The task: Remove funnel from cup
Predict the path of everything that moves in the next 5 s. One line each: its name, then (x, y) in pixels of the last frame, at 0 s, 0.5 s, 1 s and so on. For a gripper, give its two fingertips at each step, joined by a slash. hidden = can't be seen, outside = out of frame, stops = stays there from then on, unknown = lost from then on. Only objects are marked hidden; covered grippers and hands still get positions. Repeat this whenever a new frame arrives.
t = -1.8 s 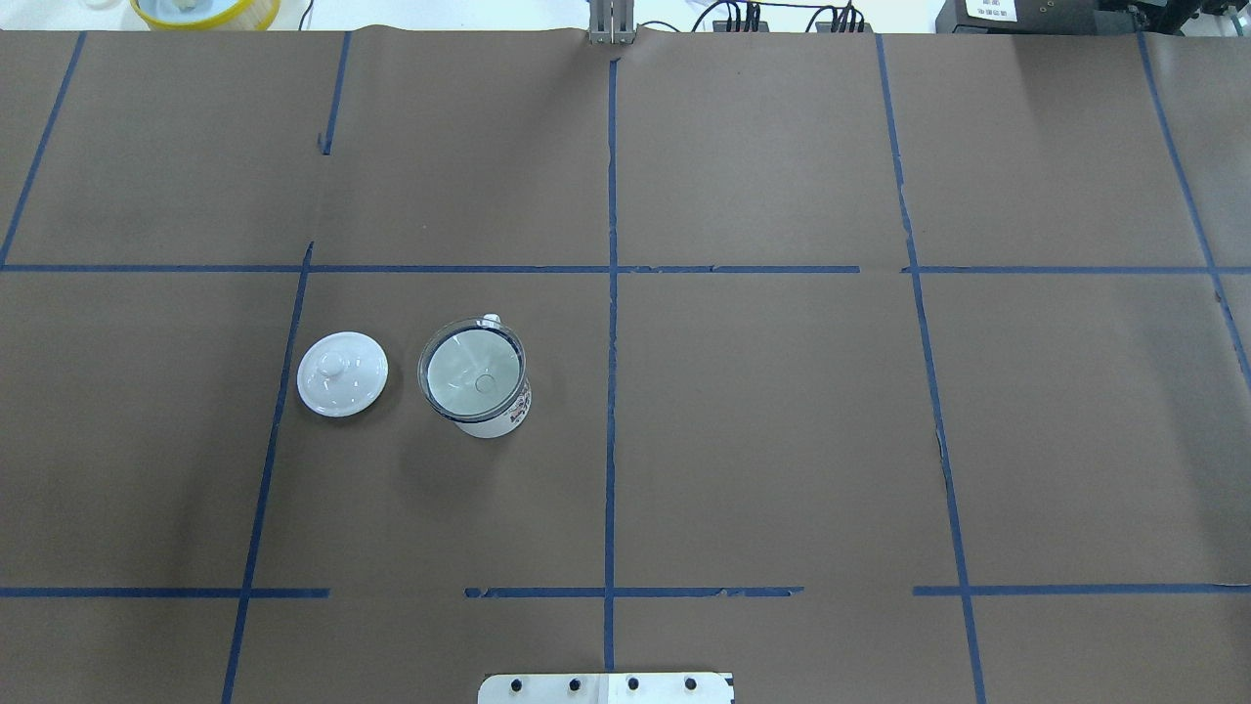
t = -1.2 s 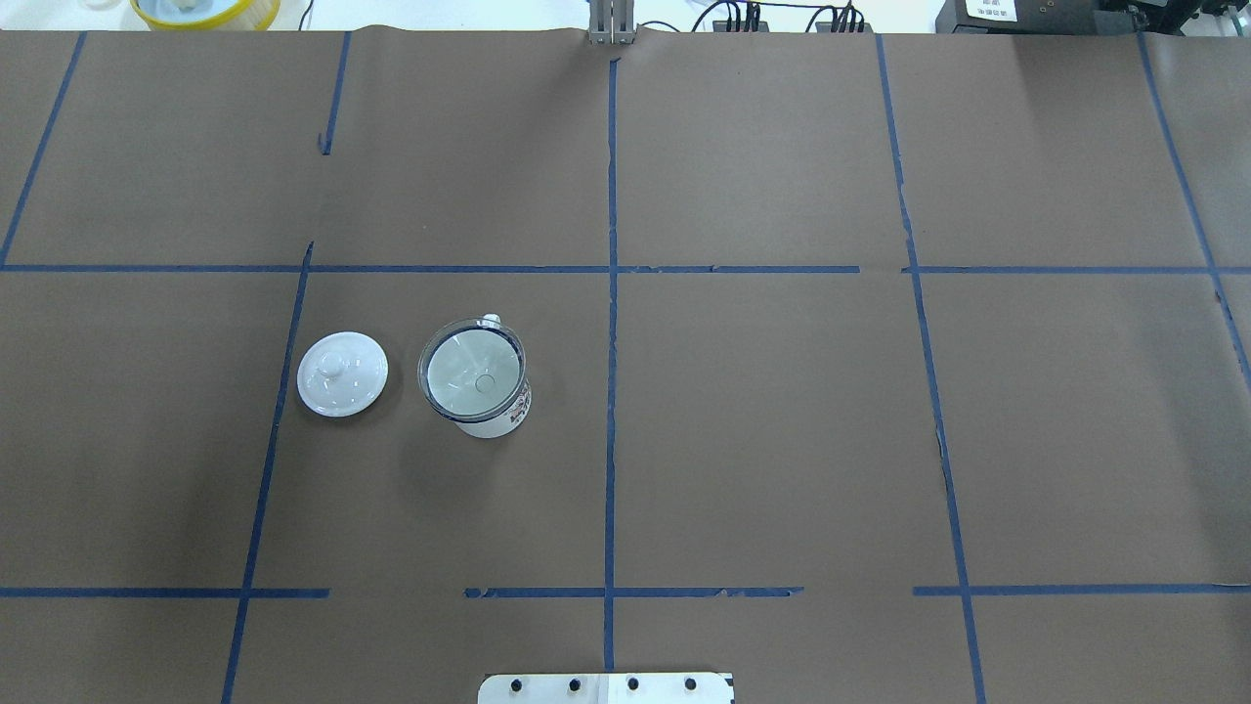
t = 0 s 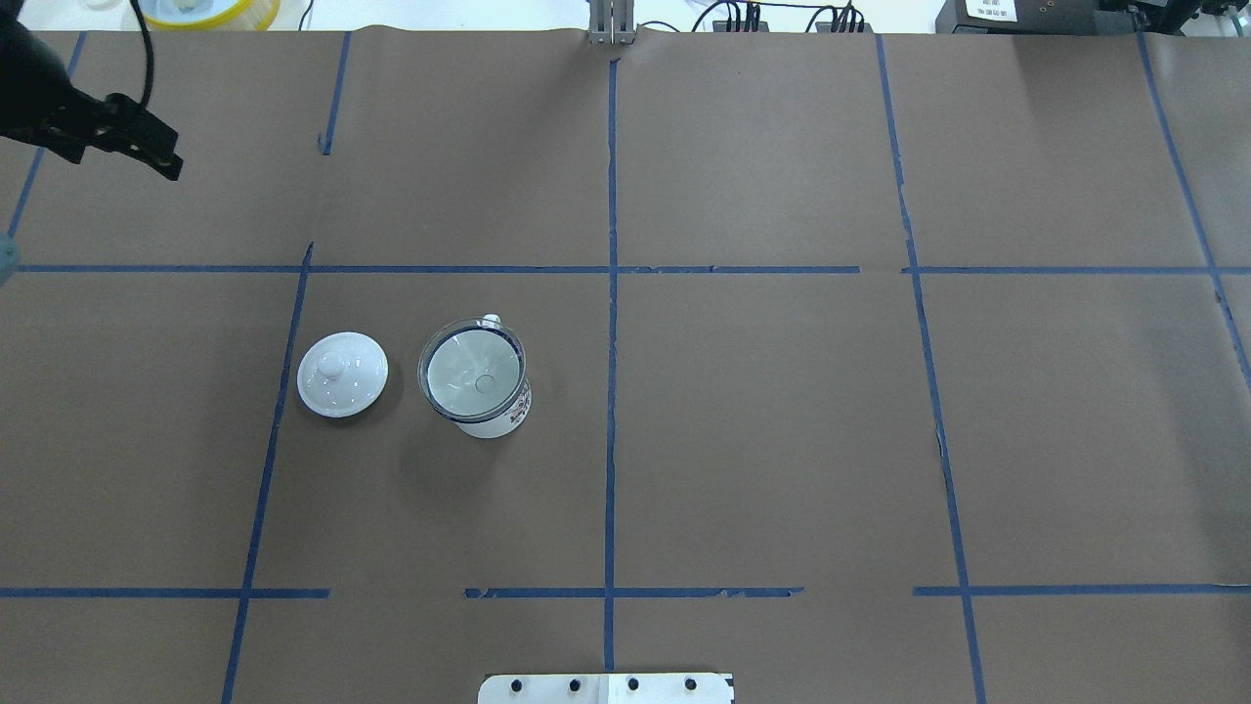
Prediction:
clear glass funnel: (471, 372) (471, 372) (471, 372) (471, 372) (471, 372) (471, 372) (468, 373) (461, 367) (436, 302) (411, 237) (392, 190)
robot's left gripper: (79, 155)/(169, 171) (223, 201)/(313, 215) (370, 287)/(458, 290) (448, 345)/(527, 344) (492, 368)/(547, 368) (506, 370)/(536, 370) (521, 369)/(526, 369) (521, 370)/(526, 370) (497, 356)/(503, 356) (457, 239)/(463, 238) (440, 137)/(445, 135)

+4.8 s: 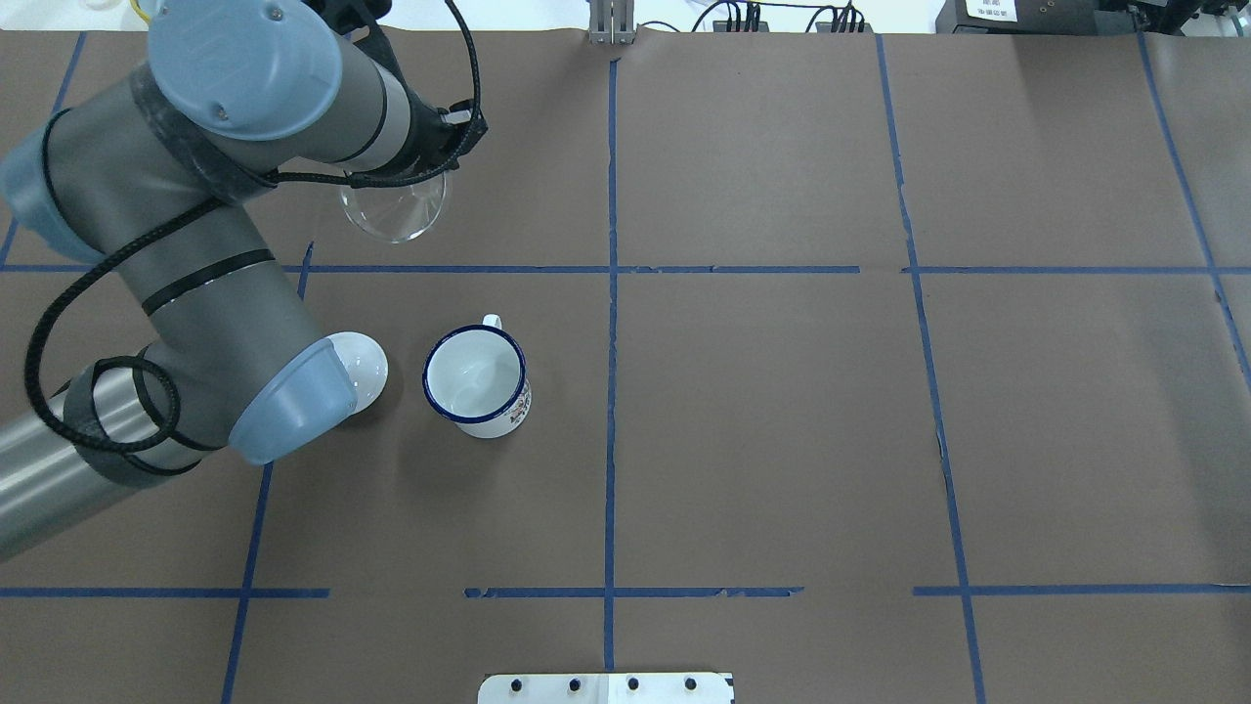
robot's left gripper: (446, 164)/(451, 162) (414, 108)/(417, 104) (403, 125)/(405, 121) (406, 148)/(408, 145) (408, 155)/(410, 151) (395, 176)/(416, 137) (381, 174)/(422, 121) (338, 226)/(396, 186) (317, 283)/(390, 264) (286, 315)/(360, 309) (285, 324)/(359, 320)

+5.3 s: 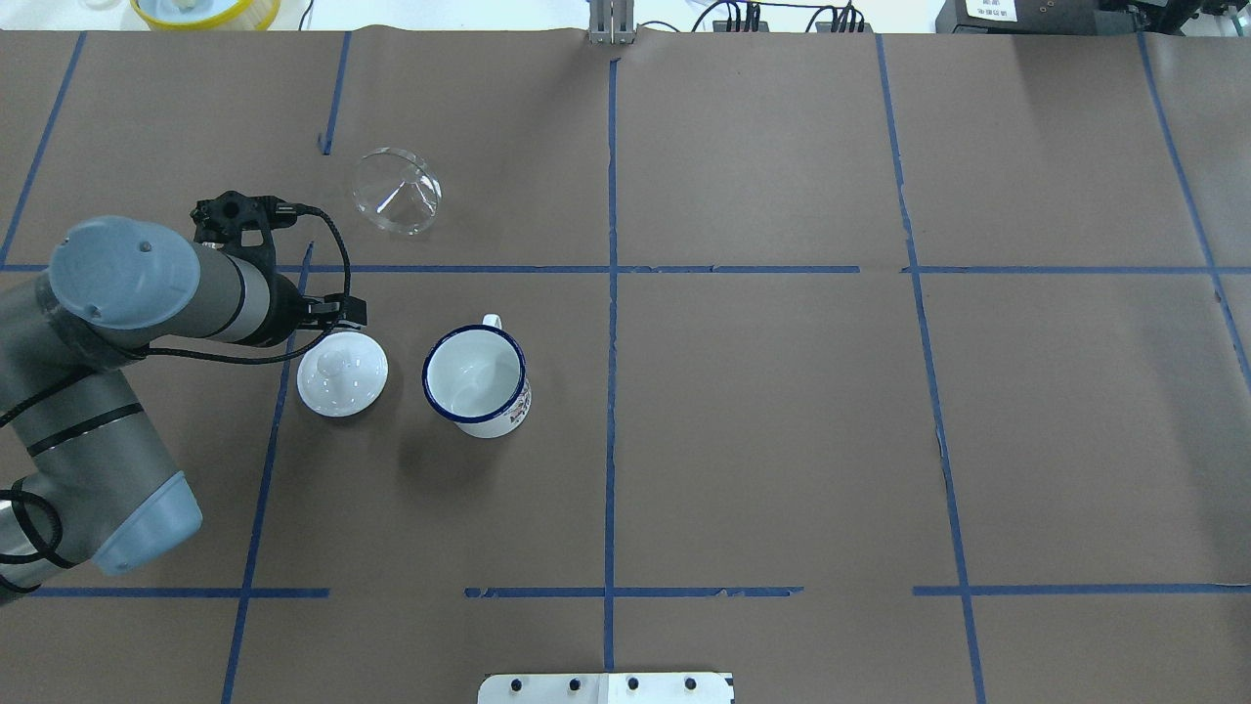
white lid with knob: (342, 374) (342, 374) (342, 374) (343, 374) (344, 374) (347, 374) (345, 371) (335, 364) (356, 358) (408, 356) (460, 353)
robot's left gripper: (287, 326)/(357, 321) (296, 336)/(357, 332) (310, 363)/(367, 360) (316, 365)/(363, 364) (320, 367)/(357, 366) (324, 366)/(357, 365) (323, 366)/(351, 365) (314, 357)/(343, 355) (320, 330)/(356, 326) (418, 317)/(452, 308) (452, 329)/(484, 322)

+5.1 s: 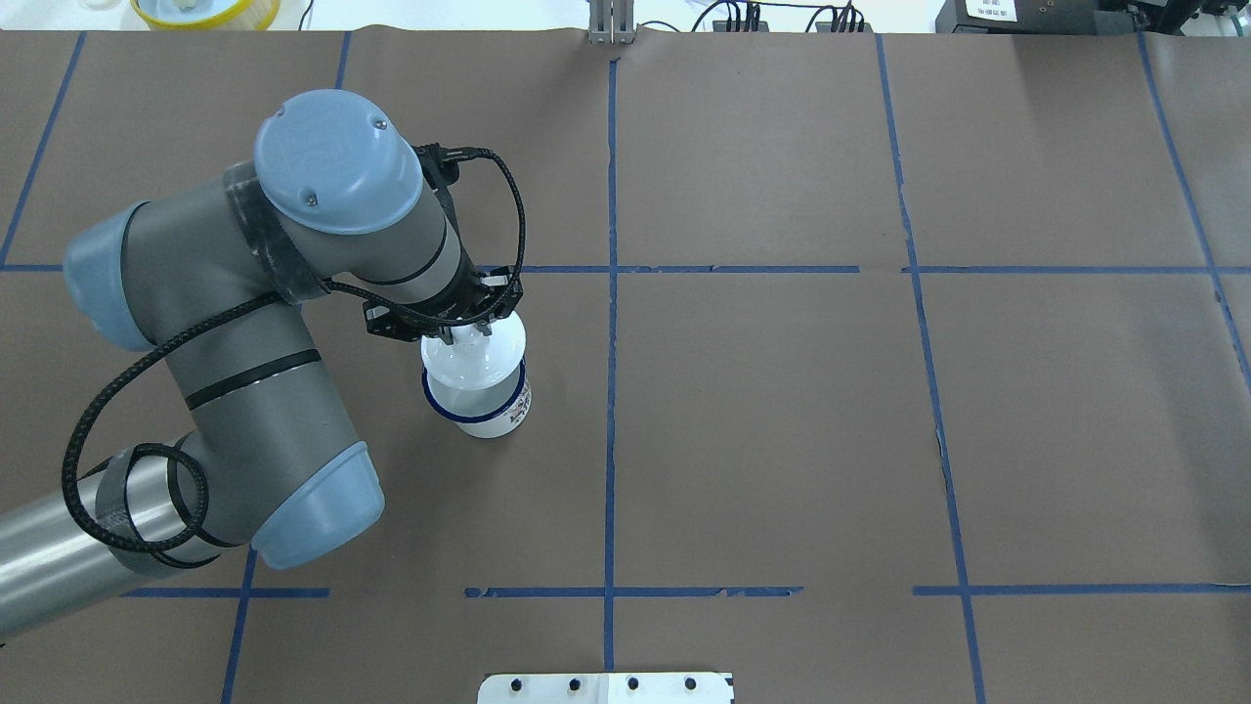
robot's left gripper: (453, 334)/(485, 327) (449, 348)/(481, 341) (447, 354)/(479, 347) (450, 356)/(482, 349) (451, 358)/(485, 351) (425, 363)/(503, 346) (421, 362)/(504, 343) (432, 352)/(519, 330) (470, 342)/(552, 317) (505, 332)/(583, 307) (512, 332)/(588, 308)

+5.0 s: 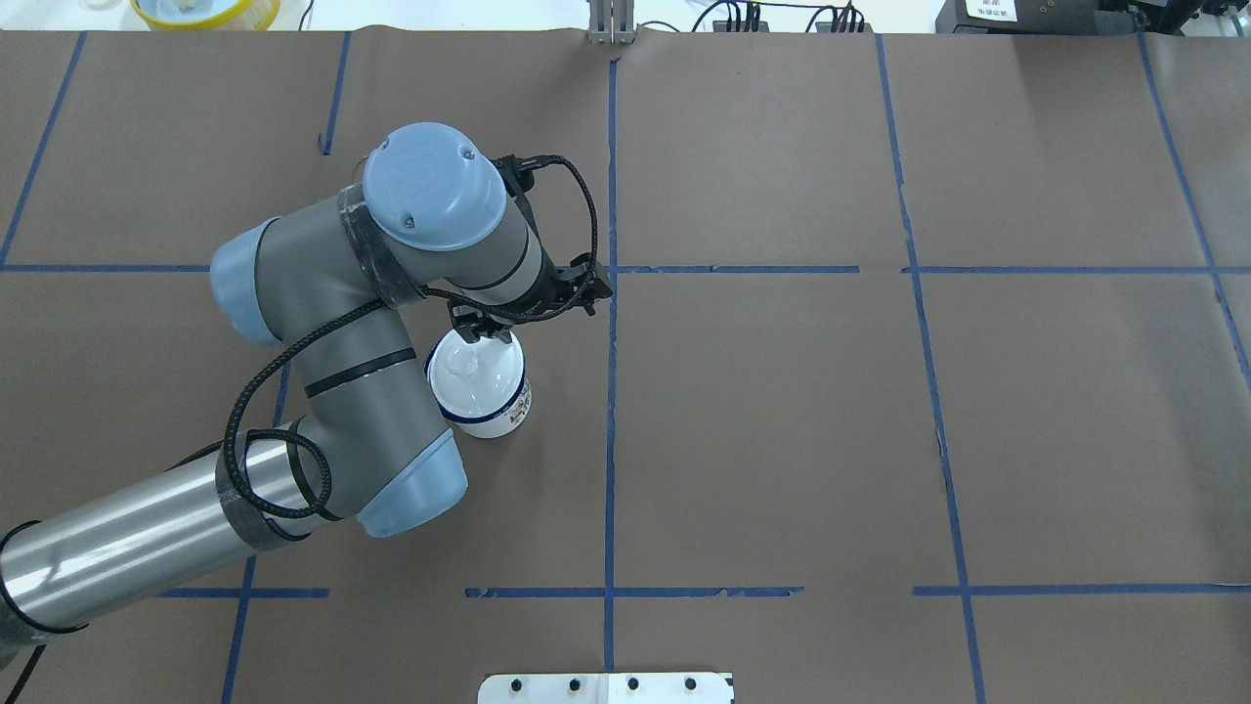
robot's left gripper: (512, 332)/(588, 308) (512, 339)/(588, 316) (517, 349)/(592, 326) (501, 327)/(581, 302) (387, 253)/(475, 237) (220, 172)/(310, 175) outside/(83, 164) outside outside outside outside

